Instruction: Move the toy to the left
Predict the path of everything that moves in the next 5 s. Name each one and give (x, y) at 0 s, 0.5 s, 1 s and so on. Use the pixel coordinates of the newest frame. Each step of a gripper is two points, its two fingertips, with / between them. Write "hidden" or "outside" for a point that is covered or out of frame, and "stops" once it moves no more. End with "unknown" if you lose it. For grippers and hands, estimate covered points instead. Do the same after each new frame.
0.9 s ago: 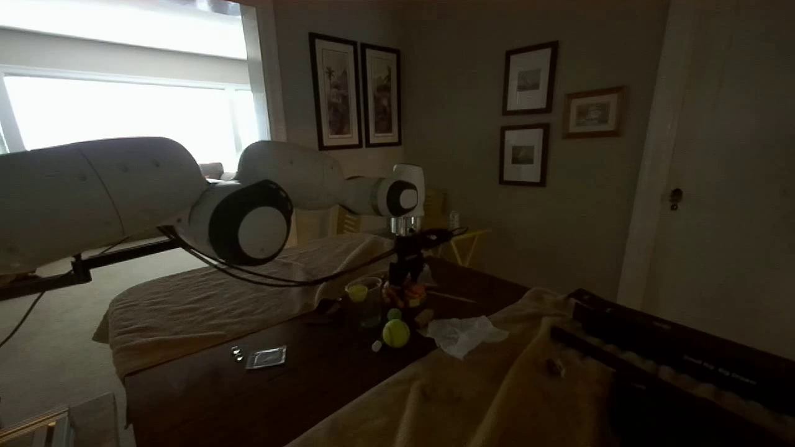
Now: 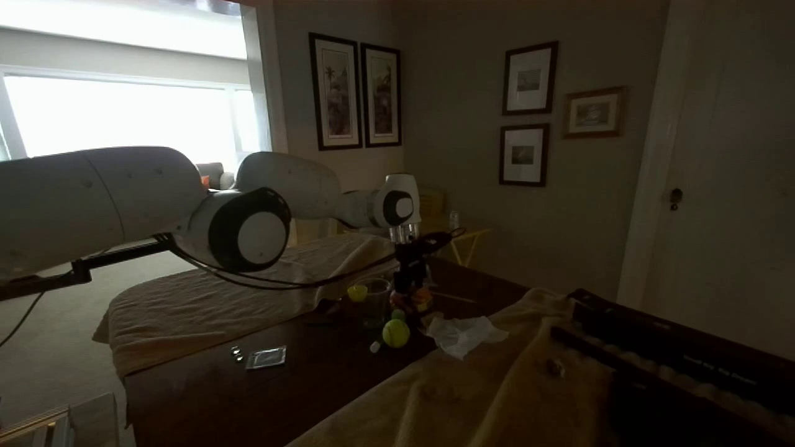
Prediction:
orange and red plush toy: (410, 299) (404, 294) (399, 292) (393, 292) stops
gripper: (420, 294)/(409, 304) (414, 285)/(403, 295) (408, 284)/(398, 293) (401, 287)/(391, 297) (401, 285)/(386, 296) (418, 265)/(401, 276) (425, 244)/(411, 253) (424, 233)/(412, 242) (445, 229)/(422, 237) (454, 234)/(427, 240) (443, 242)/(414, 245)

